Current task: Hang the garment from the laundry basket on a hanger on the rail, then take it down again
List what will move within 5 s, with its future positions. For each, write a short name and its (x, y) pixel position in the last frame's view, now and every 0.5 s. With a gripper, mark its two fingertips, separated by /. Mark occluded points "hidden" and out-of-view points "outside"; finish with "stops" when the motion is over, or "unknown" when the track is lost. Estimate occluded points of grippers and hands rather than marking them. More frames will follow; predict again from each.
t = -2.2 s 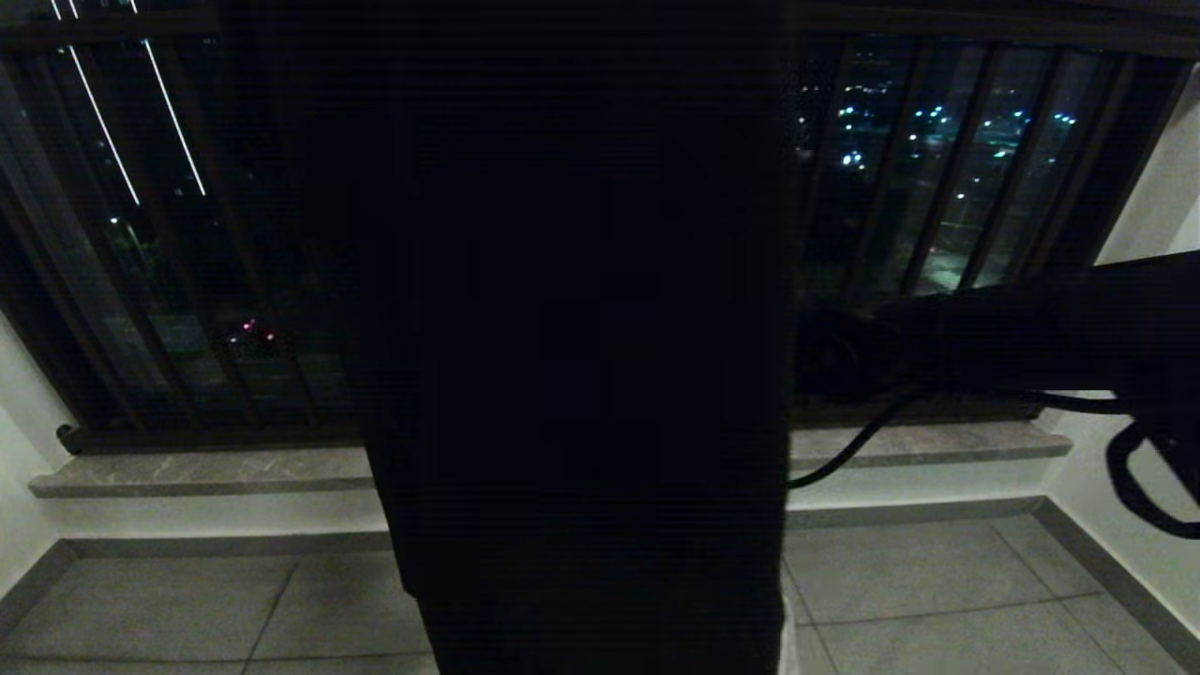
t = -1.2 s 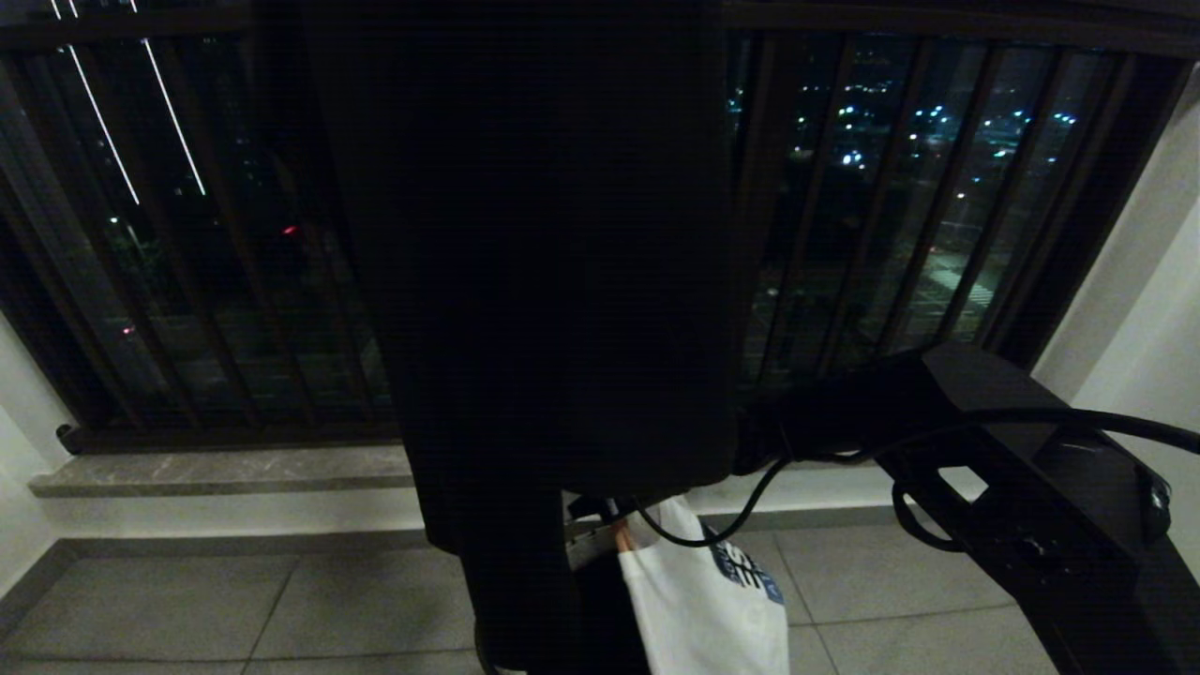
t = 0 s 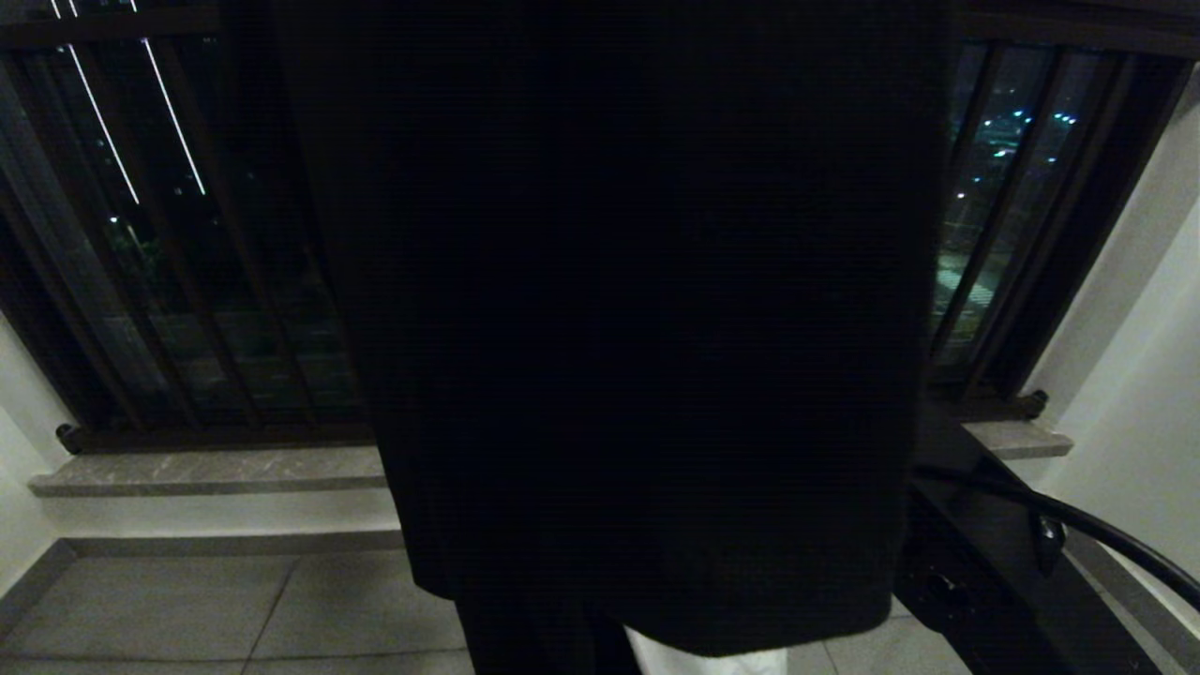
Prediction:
black T-shirt: (619, 315) (575, 324) (517, 306) (530, 298) (554, 298) (593, 306) (583, 315) (540, 309) (531, 301) (543, 294) (578, 299)
white printed T-shirt: (686, 600) hidden (686, 600) (686, 600) (681, 599) (670, 596) (665, 596) stops
wooden hanger for white T-shirt: hidden hidden hidden (612, 537) (615, 538) hidden (566, 583) stops
right gripper: (559, 521)/(568, 542) (554, 525)/(564, 546) (554, 521)/(565, 544) (560, 512)/(575, 543) (557, 503)/(578, 549) (547, 499)/(572, 559) (556, 487)/(575, 550) (582, 473)/(597, 533) (672, 427)/(679, 500) (815, 349)/(807, 453) (1047, 361)/(1057, 453)

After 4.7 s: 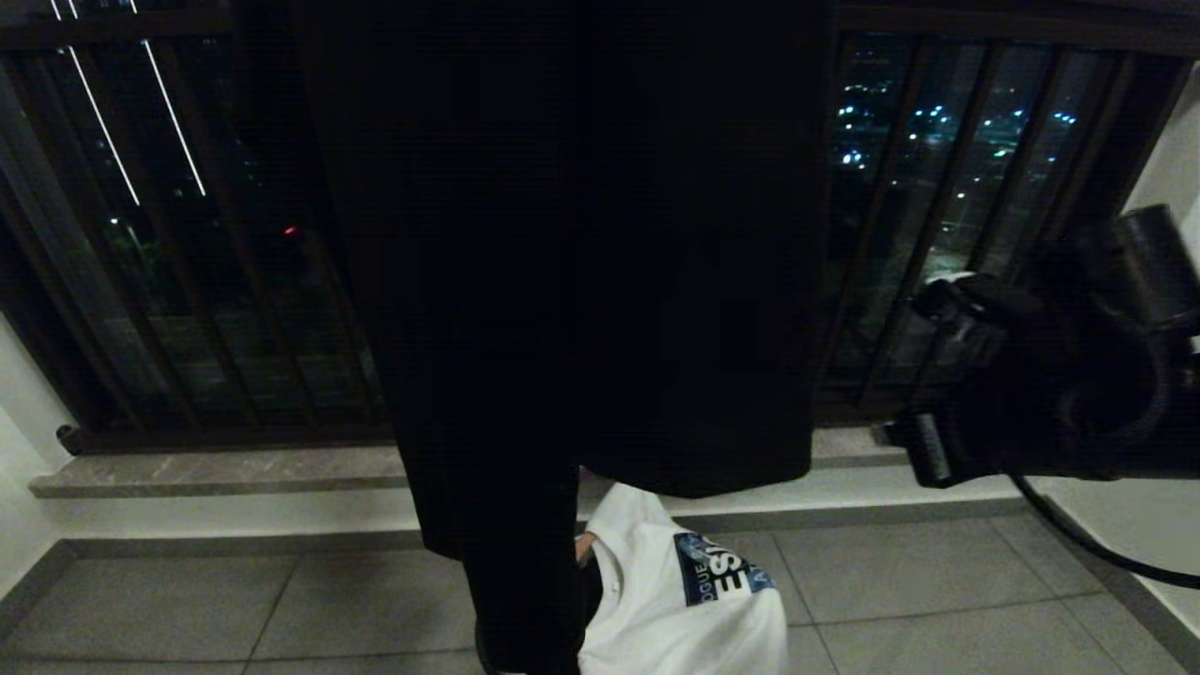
black T-shirt: (553, 292) (594, 304) (559, 315) (517, 308) (519, 302) (542, 297) (572, 303) (566, 310) (527, 319) (507, 349) (511, 374)
white printed T-shirt: (660, 594) (660, 594) (660, 594) (660, 594) (660, 594) (660, 594) (660, 594) (660, 594) (660, 598) (658, 612) (655, 624)
wooden hanger for white T-shirt: (564, 581) (564, 581) (564, 581) (564, 581) (564, 581) (564, 581) (564, 581) (564, 581) (564, 587) (564, 606) hidden
right gripper: (913, 300)/(877, 433) (1148, 407)/(1191, 469) outside outside outside outside outside outside outside outside outside

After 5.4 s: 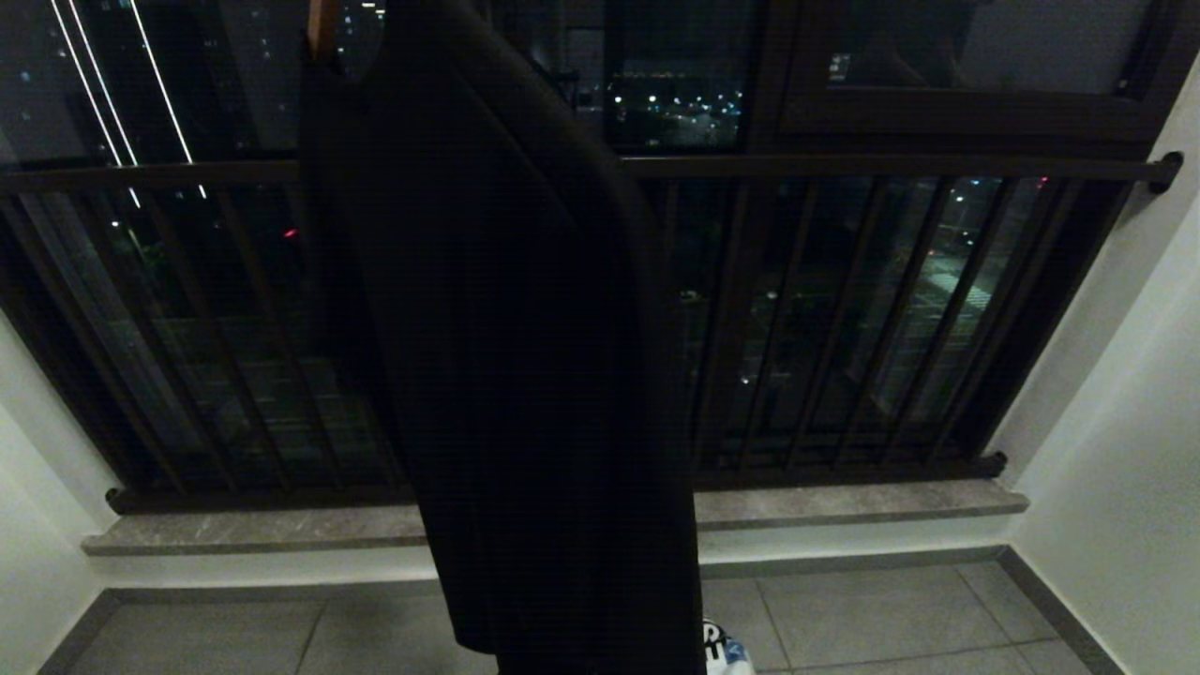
black T-shirt: (514, 394) (498, 455) (484, 502) (479, 520) (486, 522) stops
wooden hanger for black T-shirt: (356, 28) (375, 118) (383, 197) (387, 234) (398, 241) (410, 240) (408, 241) (395, 243) (393, 243) (399, 241) (405, 240)

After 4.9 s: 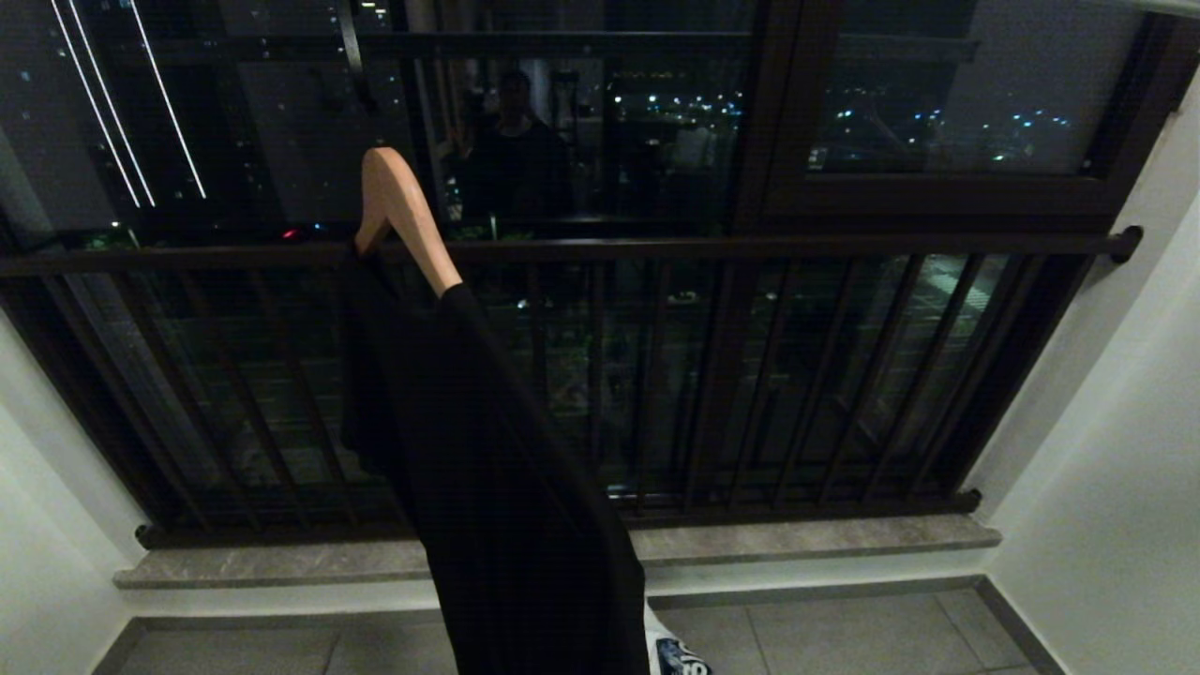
black T-shirt: (493, 521) (502, 521) (493, 523) (482, 523) (476, 523) (490, 523) (529, 519) (516, 518) (509, 510) stops
wooden hanger for black T-shirt: (403, 240) (412, 240) (401, 242) (390, 242) (384, 242) (400, 240) (435, 238) (424, 235) (415, 223) (404, 211) (403, 199)
left gripper: outside (79, 337)/(80, 358) (276, 129)/(276, 154) (335, 163)/(338, 227) (396, 193)/(390, 287) (431, 147)/(414, 267) (544, 189)/(516, 274) (533, 219)/(516, 258) (530, 210)/(513, 246) (524, 199)/(507, 237) (531, 189)/(514, 231)

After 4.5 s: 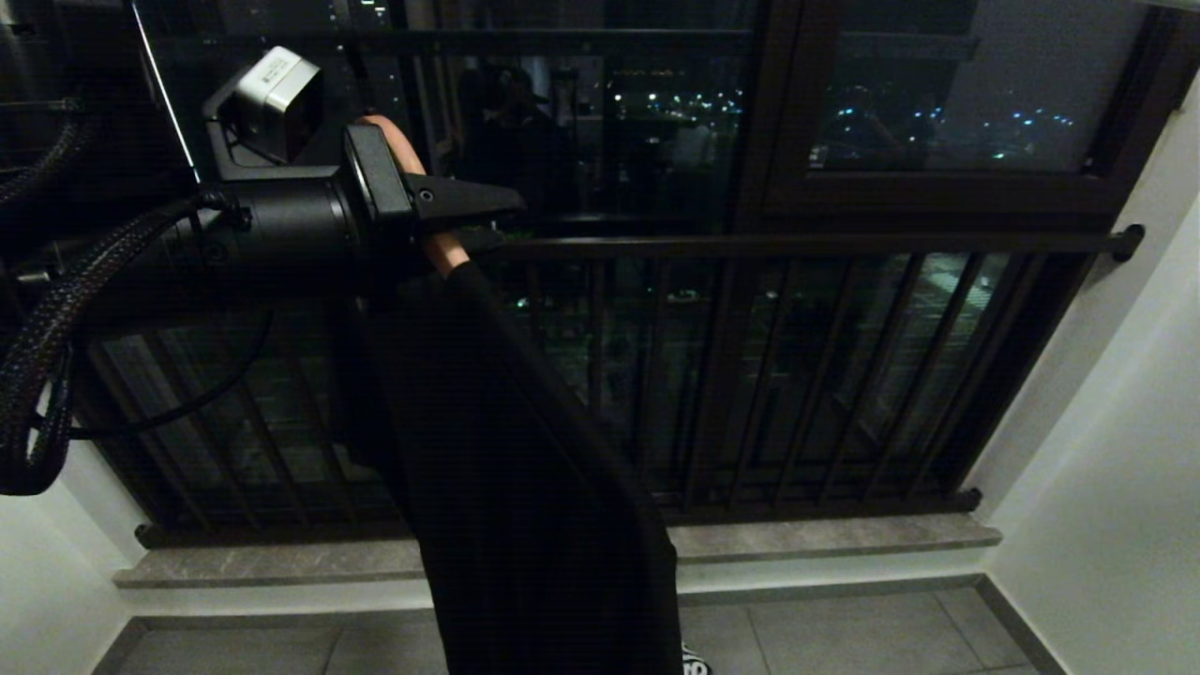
black T-shirt: (503, 506) (502, 506) (500, 509) (461, 536) (404, 571) (356, 591) (286, 597) (182, 593) (115, 591) (99, 591) (108, 572)
wooden hanger for black T-shirt: (403, 210) (402, 197) (381, 177) (362, 217) (325, 292) (261, 355) (172, 413) (69, 481) (12, 548) hidden (8, 534)
left gripper: (523, 199)/(506, 236) (531, 188)/(514, 230) (529, 169)/(511, 218) (518, 216)/(497, 259) (484, 298)/(460, 328) (424, 367)/(401, 388) (332, 427)/(312, 444) (240, 495)/(224, 511) (151, 571)/(140, 588) (105, 648)/(97, 660) (108, 581)/(100, 598)

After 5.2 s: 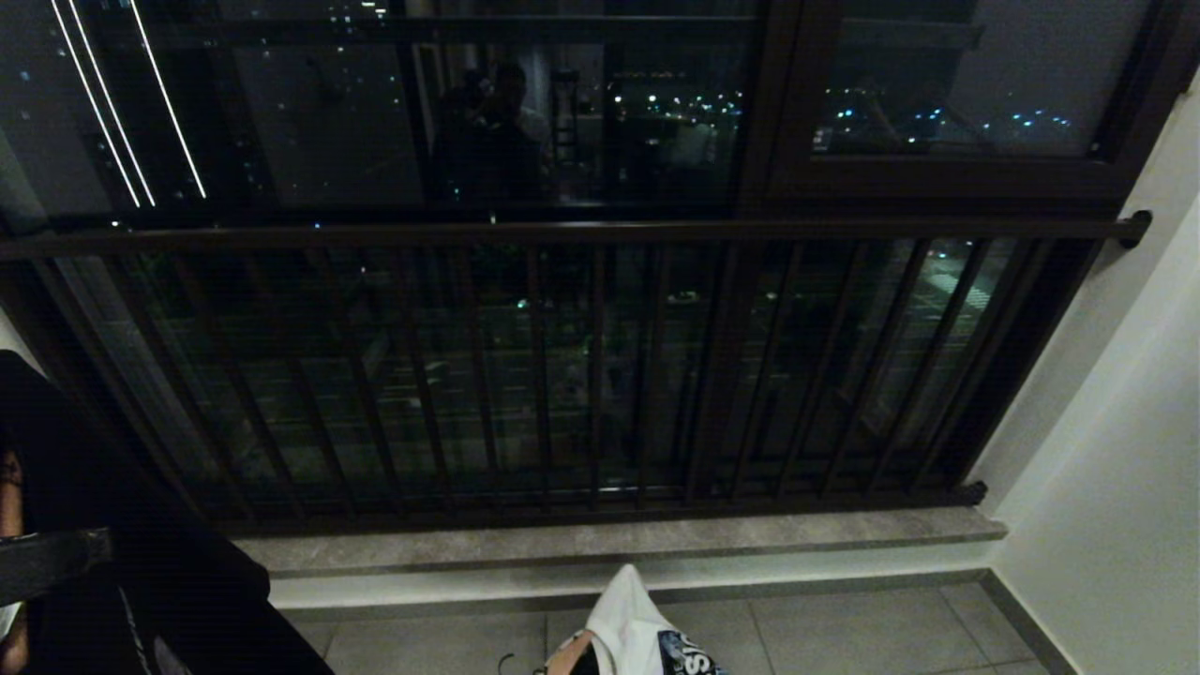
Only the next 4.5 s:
black T-shirt: (113, 562) (109, 562) (106, 562) (103, 563) (101, 564) (99, 565) (98, 564) (111, 535) (189, 476) (334, 441)
wooden hanger for black T-shirt: (8, 534) (6, 534) (5, 534) (4, 534) (3, 534) (2, 534) (2, 524) (10, 419) (83, 233) (217, 116)
white printed T-shirt: (637, 645) (642, 637) (646, 628) (651, 620) (654, 612) (657, 603) stops
wooden hanger for white T-shirt: (566, 660) (566, 650) (565, 640) (564, 629) (564, 613) (564, 597) (564, 583) stops
left gripper: (111, 540)/(103, 561) (104, 544)/(97, 564) (98, 548)/(92, 567) (92, 551)/(86, 570) (87, 555)/(82, 573) (83, 558)/(78, 577) (80, 549)/(76, 568) (111, 405)/(109, 441) (248, 122)/(250, 188) (384, 49)/(362, 107)

